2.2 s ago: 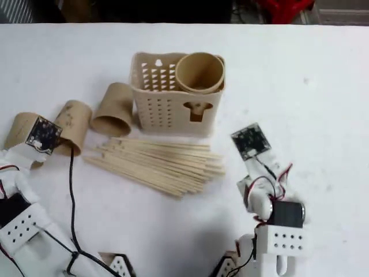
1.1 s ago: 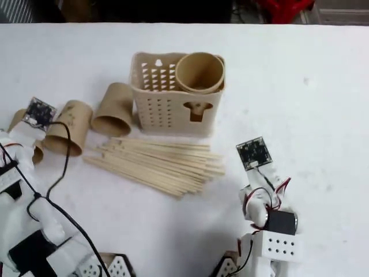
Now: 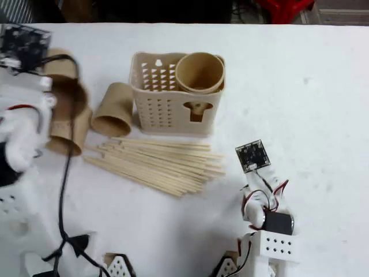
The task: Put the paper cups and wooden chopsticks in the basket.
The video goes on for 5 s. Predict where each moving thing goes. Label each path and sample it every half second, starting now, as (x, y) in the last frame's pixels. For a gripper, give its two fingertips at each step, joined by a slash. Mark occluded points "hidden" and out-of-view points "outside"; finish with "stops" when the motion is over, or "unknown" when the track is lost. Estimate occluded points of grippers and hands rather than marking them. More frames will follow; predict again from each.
brown paper cup: (62, 85) (190, 67) (194, 74) (197, 74) stops
printed brown paper cup: (68, 128) hidden (68, 128) (68, 128) (68, 128) (68, 128) (68, 128) (68, 128) (69, 128) (66, 125) (54, 118)
left gripper: (38, 93)/(43, 95) (157, 73)/(161, 75) (168, 76)/(172, 77) (173, 74)/(177, 76) (165, 63)/(183, 67) (105, 75)/(126, 83) (32, 95)/(54, 105) (20, 120)/(41, 132) (39, 132)/(55, 143) (44, 132)/(54, 138) (38, 129)/(43, 132)

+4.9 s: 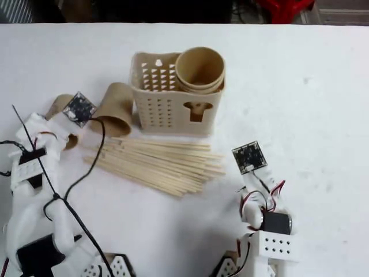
printed brown paper cup: (61, 122) (48, 101) (128, 71) (203, 67) (195, 77) (193, 80) (194, 76) (199, 68) stops
left gripper: (44, 131)/(49, 134) (31, 116)/(36, 118) (98, 84)/(102, 86) (177, 70)/(181, 73) (170, 83)/(174, 85) (168, 86)/(172, 89) (169, 82)/(173, 84) (172, 70)/(176, 72) (169, 62)/(181, 66) (149, 58)/(168, 64) (121, 77)/(140, 86)

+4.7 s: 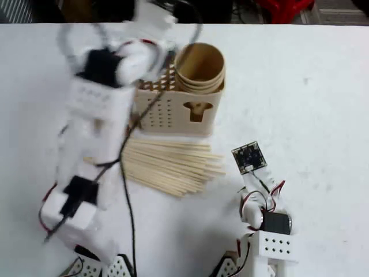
brown paper cup: (114, 110) (114, 110) (114, 110) (114, 110) (114, 110) (114, 110) (114, 107) (105, 89) (98, 55) (174, 51) (197, 58)
left gripper: (138, 56)/(158, 62) (109, 90)/(128, 101) (79, 125)/(97, 140) (85, 125)/(103, 140) (77, 122)/(99, 133) (82, 118)/(104, 127) (97, 113)/(103, 115) (88, 92)/(93, 95) (75, 62)/(80, 64) (146, 59)/(150, 61) (170, 59)/(174, 62)

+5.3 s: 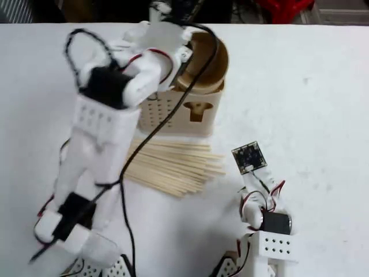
brown paper cup: (199, 73) (199, 73) (199, 73) (199, 73) (199, 73) (197, 74) (196, 74) (194, 74) (189, 76) (183, 78) (181, 78)
printed brown paper cup: (199, 68) (199, 68) (199, 68) (199, 69) (199, 70) (197, 71) (196, 71) (194, 71) (189, 73) (183, 75) (181, 76)
brown paper cup: (201, 62) (201, 59) (205, 62) (204, 64) (199, 66) (197, 68) (196, 68) (194, 68) (189, 70) (183, 72) (181, 73)
beige plastic basket: (176, 95) (176, 95) (176, 94) (175, 93) (175, 93) (175, 93) (174, 93) (172, 94) (167, 95) (161, 96) (159, 97)
nested brown paper cups: (199, 76) (199, 76) (199, 76) (199, 76) (198, 76) (197, 77) (196, 77) (194, 77) (189, 79) (183, 81) (181, 81)
left gripper: (174, 59)/(178, 61) (176, 51)/(180, 54) (179, 55)/(183, 58) (176, 58)/(185, 62) (171, 61)/(188, 68) (159, 65)/(177, 71) (126, 66)/(145, 71) (109, 78)/(131, 83) (75, 88)/(100, 91) (40, 98)/(70, 99) (34, 120)/(62, 120)
right gripper: (248, 180)/(254, 178) (248, 180)/(254, 178) (248, 180)/(254, 178) (248, 180)/(254, 178) (248, 180)/(254, 178) (248, 180)/(254, 178) (248, 180)/(254, 178) (248, 180)/(254, 178) (247, 180)/(253, 178) (247, 180)/(253, 178) (226, 179)/(232, 174)

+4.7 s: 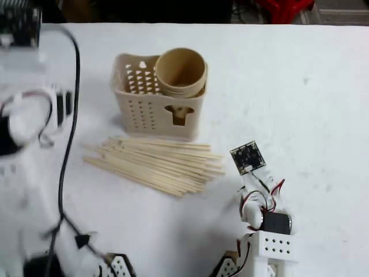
wooden chopstick: (172, 158) (172, 158) (172, 158) (172, 158) (172, 157) (172, 157) (172, 155) (172, 154) (172, 154) (168, 145) (149, 135)
wooden chopstick: (172, 162) (172, 162) (172, 162) (172, 162) (172, 161) (172, 160) (172, 158) (172, 156) (171, 156) (167, 147) (149, 137)
left gripper: (27, 102)/(58, 102) (39, 132)/(65, 132) (52, 162)/(73, 161) (56, 174)/(76, 173) stops
right gripper: (247, 180)/(253, 178) (212, 178)/(218, 171) (177, 176)/(184, 164) (162, 172)/(169, 159) (161, 170)/(169, 157) (163, 168)/(169, 156) (164, 163)/(169, 153) (164, 158)/(168, 150) (167, 156)/(170, 151) (166, 147)/(169, 144) (156, 142)/(159, 138)

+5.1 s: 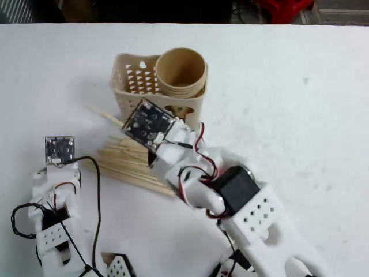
wooden chopstick: (144, 134) (106, 51) (109, 46) (105, 46) (106, 50) (145, 71) (161, 79) stops
wooden chopstick: (144, 136) (105, 52) (108, 47) (104, 47) (102, 51) (126, 63) (140, 82) (137, 84) (134, 85) stops
right gripper: (153, 141)/(156, 138) (109, 57)/(112, 54) (101, 38)/(105, 35) (101, 45)/(105, 42) (109, 63)/(118, 56) (119, 69)/(131, 59) (141, 87)/(153, 77) (174, 117)/(184, 107) (196, 143)/(206, 133) (179, 150)/(188, 139) (167, 155)/(175, 143)

